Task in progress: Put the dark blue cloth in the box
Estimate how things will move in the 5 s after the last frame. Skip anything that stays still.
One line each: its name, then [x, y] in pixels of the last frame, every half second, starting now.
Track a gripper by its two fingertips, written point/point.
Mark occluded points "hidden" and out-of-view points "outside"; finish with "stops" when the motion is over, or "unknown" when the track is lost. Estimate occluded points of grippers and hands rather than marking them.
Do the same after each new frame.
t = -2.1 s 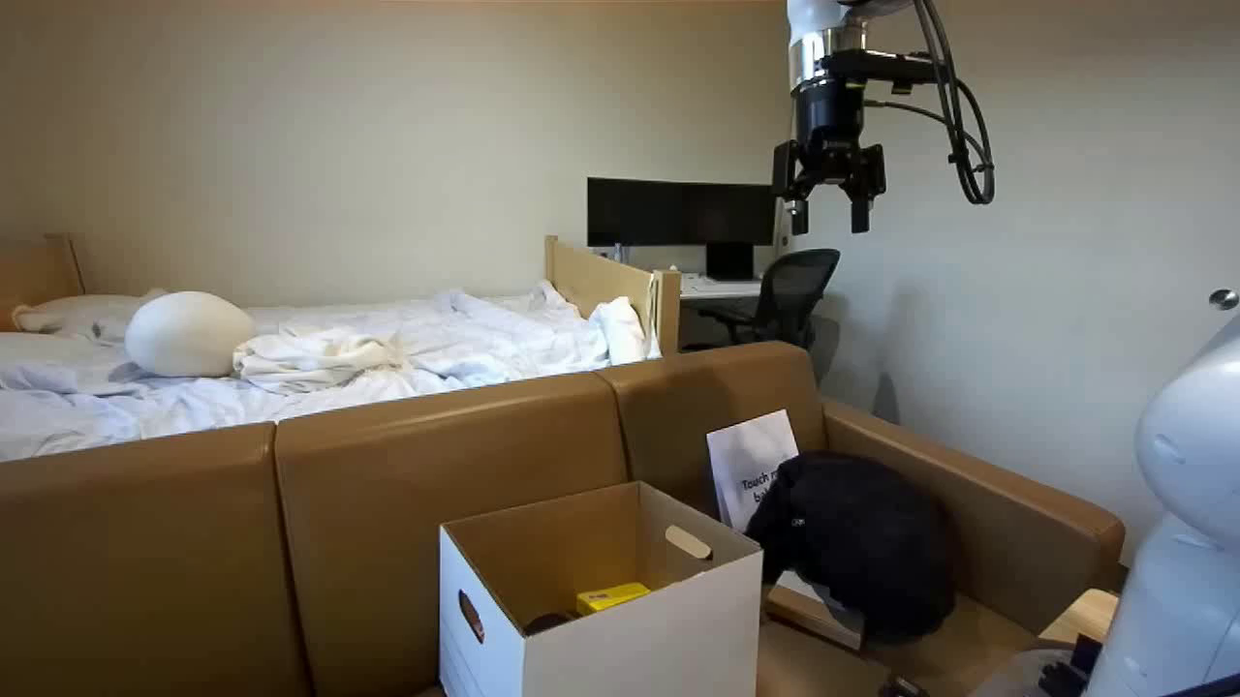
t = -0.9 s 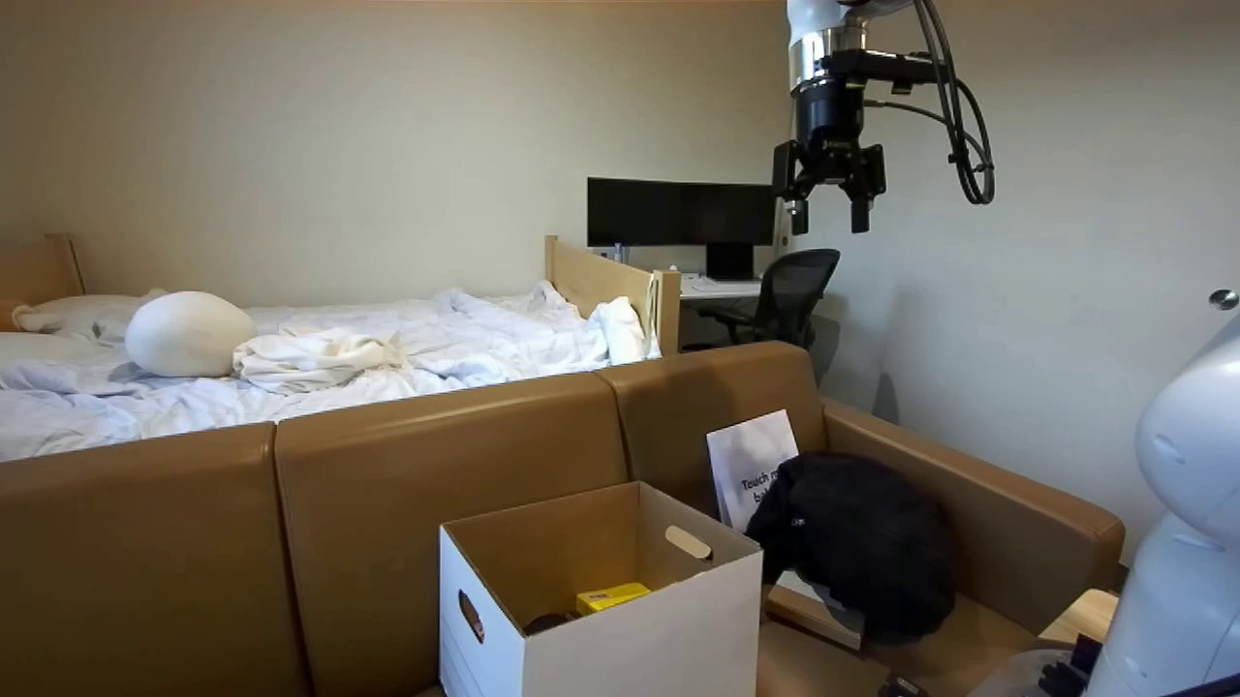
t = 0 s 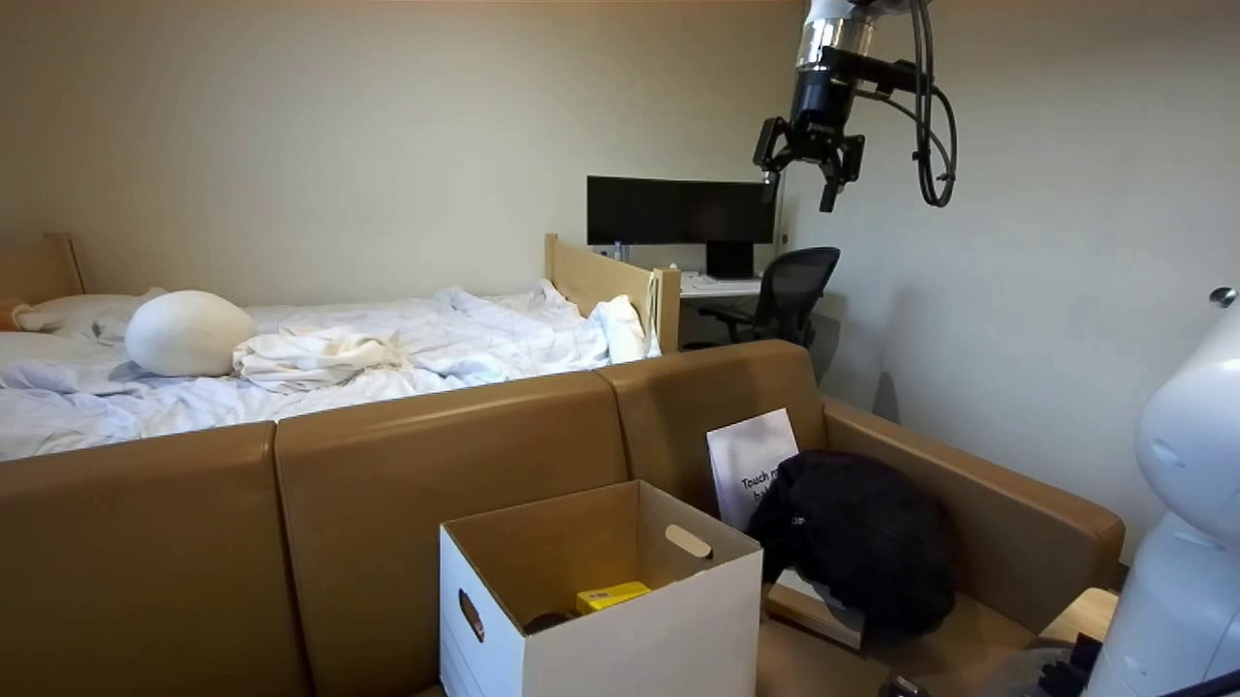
dark blue cloth: [858, 542] [858, 542] [858, 542] [858, 542] [858, 542] [858, 542] [858, 542] [864, 553] [870, 562] stops
gripper: [824, 214]/[772, 206] [835, 233]/[788, 219] [835, 237]/[788, 223] [835, 289]/[790, 274] [842, 387]/[800, 370] [841, 399]/[800, 382] [839, 473]/[797, 459] [856, 521]/[814, 512] [850, 515]/[823, 511] [852, 513]/[845, 512] [844, 487]/[839, 486]

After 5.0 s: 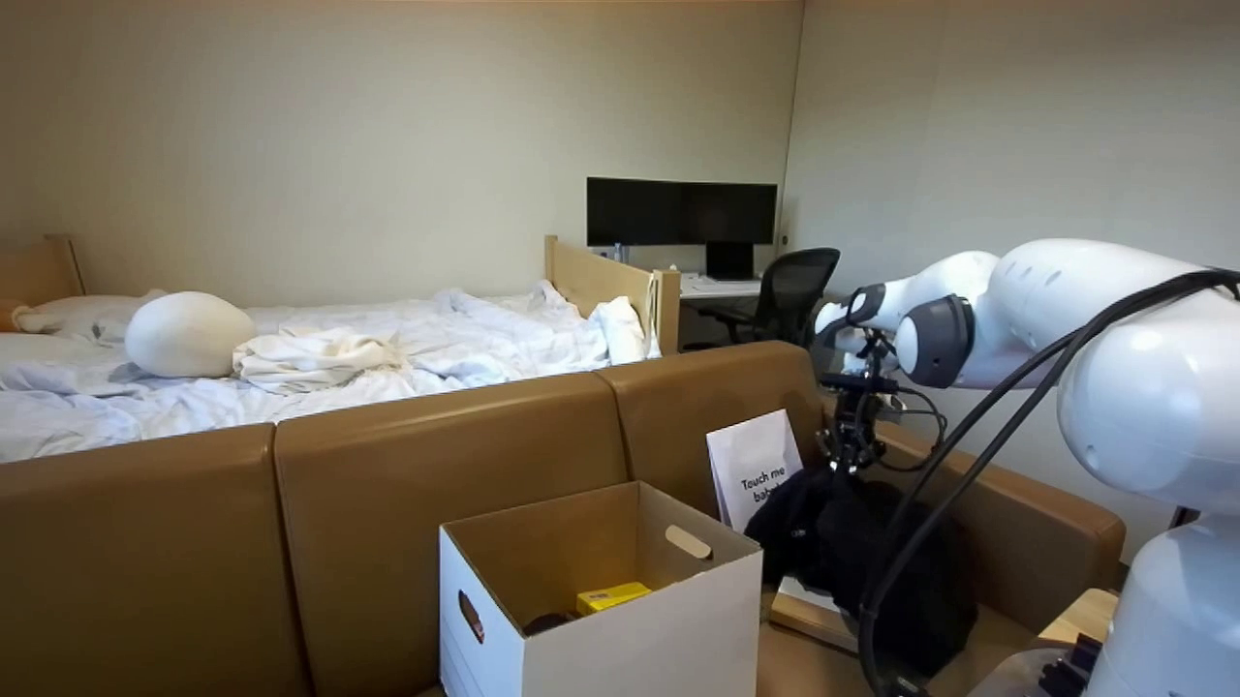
dark blue cloth: [872, 563] [850, 520] [840, 472] [840, 436] [836, 391] [829, 338] [819, 296] [803, 280] [782, 280] [758, 259] [740, 227]
gripper: [844, 487]/[839, 486] [852, 418]/[848, 417] [851, 359]/[847, 358] [854, 314]/[850, 312] [850, 305]/[846, 304] [843, 236]/[839, 234] [824, 186]/[821, 184] [813, 170]/[810, 168] [785, 174]/[781, 173] [760, 153]/[756, 152] [758, 119]/[755, 118]

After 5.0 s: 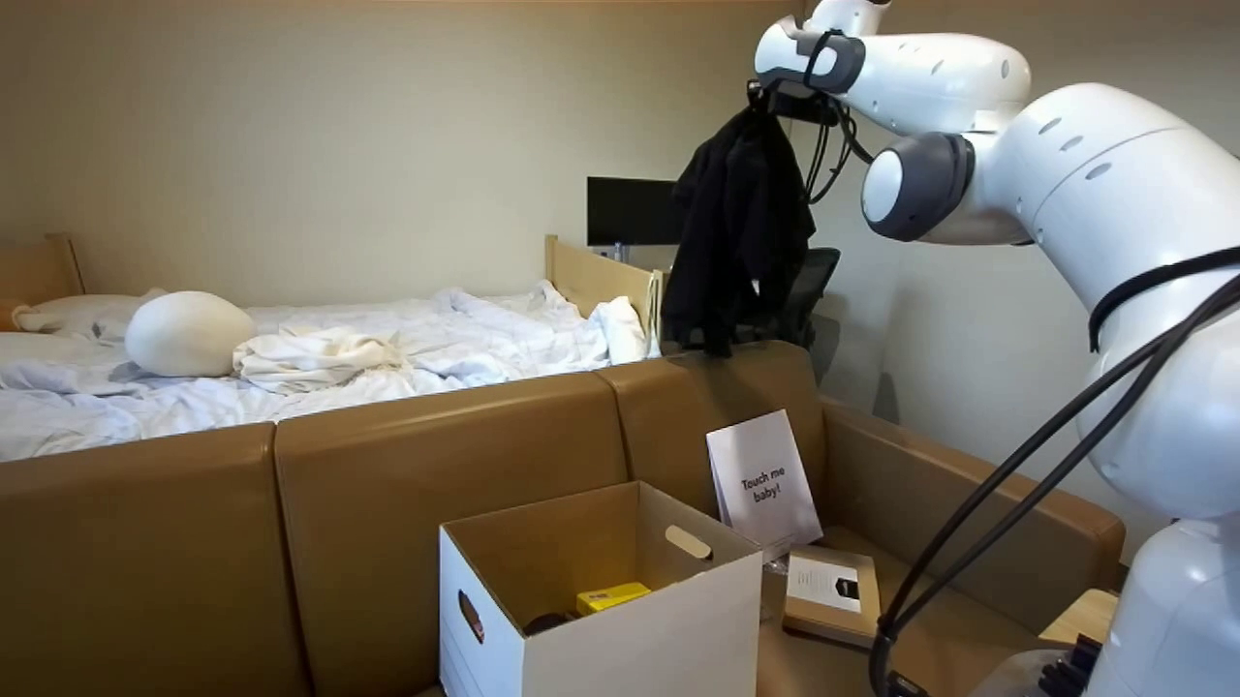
dark blue cloth: [740, 227] [776, 223] [821, 235] [844, 326] [866, 397] [866, 417] [858, 449] [872, 476] [870, 478] [881, 518] [883, 526]
gripper: [758, 119]/[755, 118] [795, 106]/[792, 104] [835, 112]/[832, 111] [864, 216]/[860, 215] [854, 288]/[850, 289] [846, 306]/[842, 307] [799, 396]/[796, 396] [857, 437]/[853, 437] [850, 425]/[846, 425] [835, 524]/[831, 524] [839, 500]/[836, 500]

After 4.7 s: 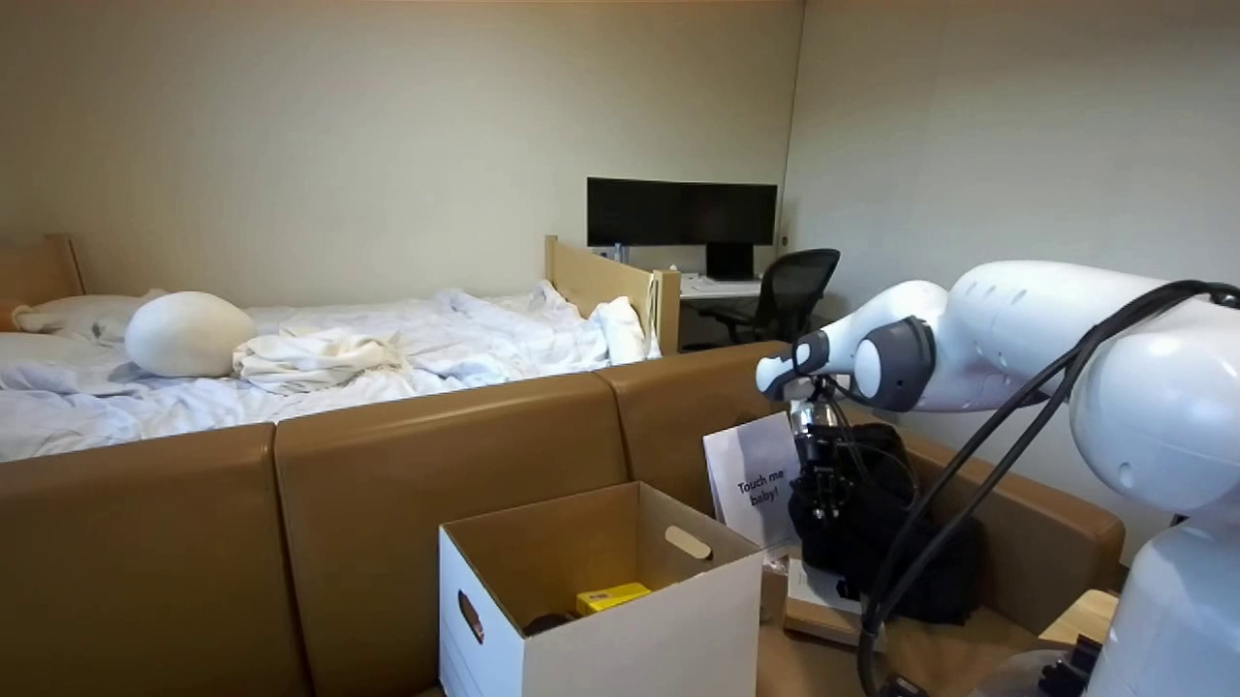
dark blue cloth: [883, 532] [883, 523] [879, 518] [875, 512] [874, 511] [874, 511] [856, 497] [829, 477] [850, 471] [853, 447] [800, 410]
gripper: [832, 530]/[829, 530] [839, 486]/[836, 487] [820, 462]/[818, 464] [815, 451]/[813, 452] [808, 462]/[806, 464] [806, 466]/[805, 468] [810, 410]/[809, 414] [818, 364]/[817, 367] [862, 349]/[860, 352] [839, 329]/[836, 332] [797, 285]/[795, 287]

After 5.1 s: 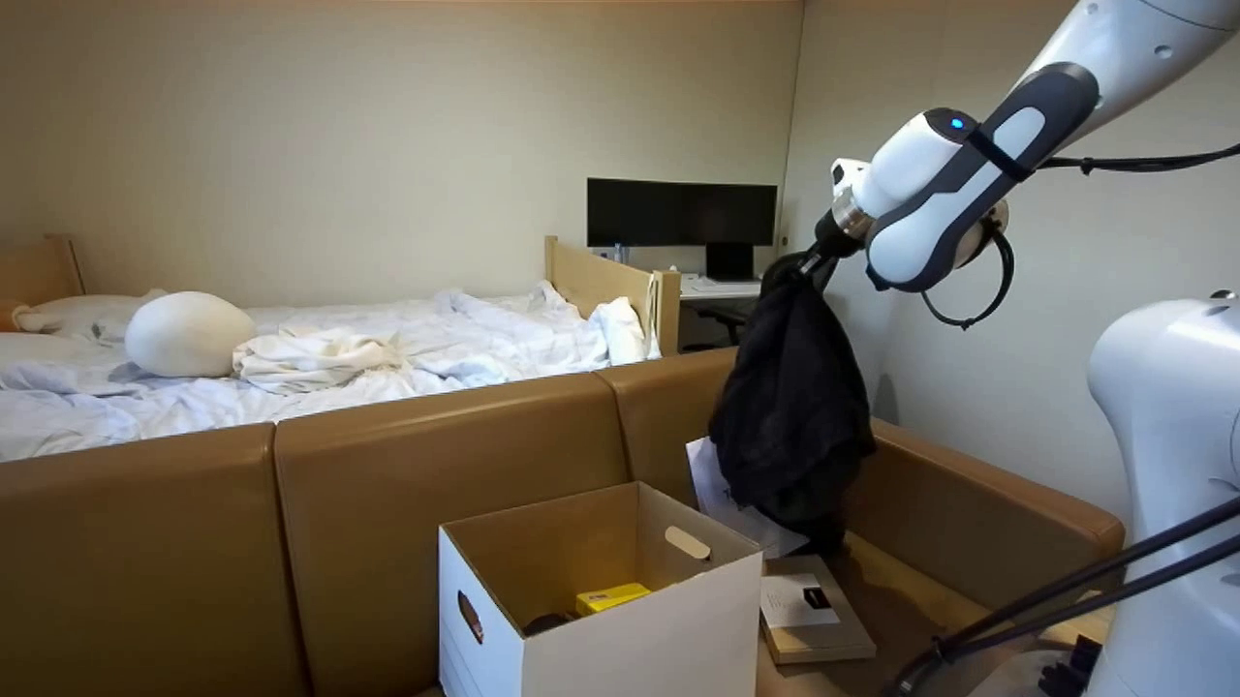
dark blue cloth: [792, 405] [778, 351] [733, 337] [674, 343] [614, 349] [646, 352] [643, 384] [623, 445] [617, 516] [614, 554] [614, 554]
gripper: [792, 277]/[789, 280] [776, 213]/[773, 216] [766, 152]/[763, 155] [713, 117]/[711, 122] [638, 120]/[634, 124] [673, 137]/[669, 140] [661, 181]/[657, 184] [652, 260]/[647, 268] [620, 242]/[602, 270] [668, 151]/[631, 187] [770, 171]/[728, 188]

